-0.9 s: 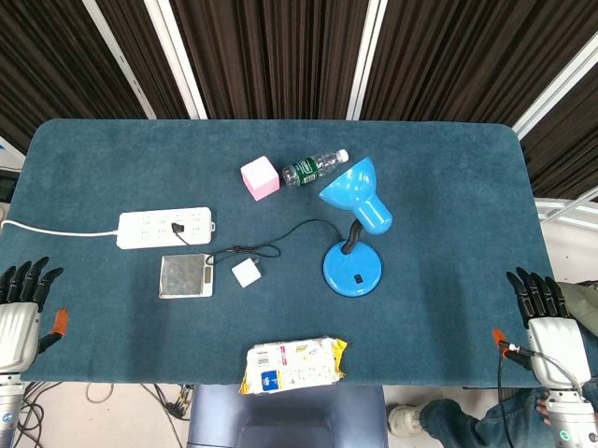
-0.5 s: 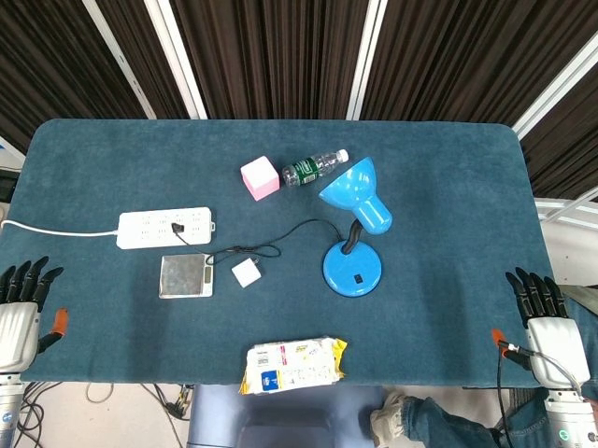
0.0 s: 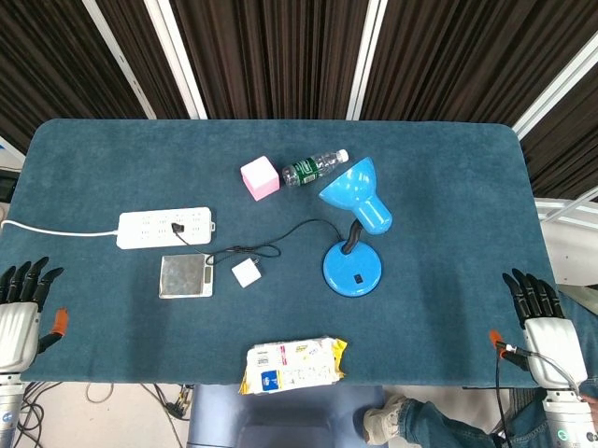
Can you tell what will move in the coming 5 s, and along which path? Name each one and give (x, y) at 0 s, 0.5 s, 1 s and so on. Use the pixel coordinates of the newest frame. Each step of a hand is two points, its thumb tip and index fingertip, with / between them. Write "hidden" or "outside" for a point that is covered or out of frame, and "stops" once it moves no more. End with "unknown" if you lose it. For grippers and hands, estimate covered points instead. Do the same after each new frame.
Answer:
right robot hand: (493, 331)/(504, 273) (473, 331)/(477, 273) (424, 316)/(412, 264) (391, 314)/(375, 268) (377, 315)/(359, 276) (371, 317)/(357, 278) (369, 318)/(356, 279) (372, 320)/(358, 280) (377, 314)/(362, 276) (425, 327)/(416, 273) (482, 336)/(480, 281)

